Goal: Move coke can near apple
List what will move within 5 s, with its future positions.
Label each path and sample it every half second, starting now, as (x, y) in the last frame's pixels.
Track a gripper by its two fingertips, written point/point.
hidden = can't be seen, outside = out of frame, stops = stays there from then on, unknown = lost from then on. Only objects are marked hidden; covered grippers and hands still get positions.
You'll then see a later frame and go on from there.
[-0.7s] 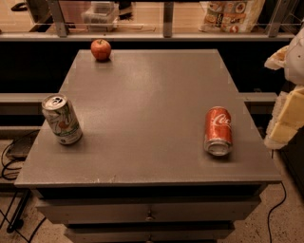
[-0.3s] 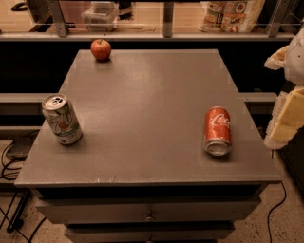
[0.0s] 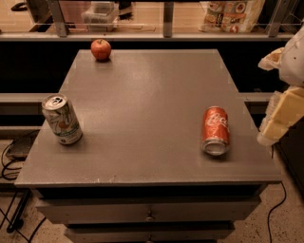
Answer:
red coke can: (216, 131) (216, 131) (214, 129) (213, 128) (211, 126) (206, 113) (198, 88) (189, 70) (185, 66) (175, 64) (157, 61)
robot gripper with yellow fingers: (263, 141)/(260, 65) (243, 143)/(242, 76) (231, 146)/(232, 87) (223, 150)/(225, 97) (216, 154)/(219, 107) (213, 140)/(214, 94) (204, 112)/(206, 71) (194, 90)/(197, 53) (187, 85)/(194, 52) (173, 81)/(184, 51) (152, 76)/(166, 50)

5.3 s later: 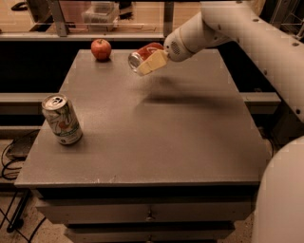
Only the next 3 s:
red coke can: (147, 57) (138, 57) (129, 57) (122, 57) (118, 55) (117, 56) (117, 59)
robot gripper with yellow fingers: (139, 72)/(155, 47) (131, 73)/(146, 48) (122, 73)/(136, 49) (115, 72)/(129, 48) (110, 70)/(125, 47) (107, 70)/(124, 46) (103, 71)/(124, 45)

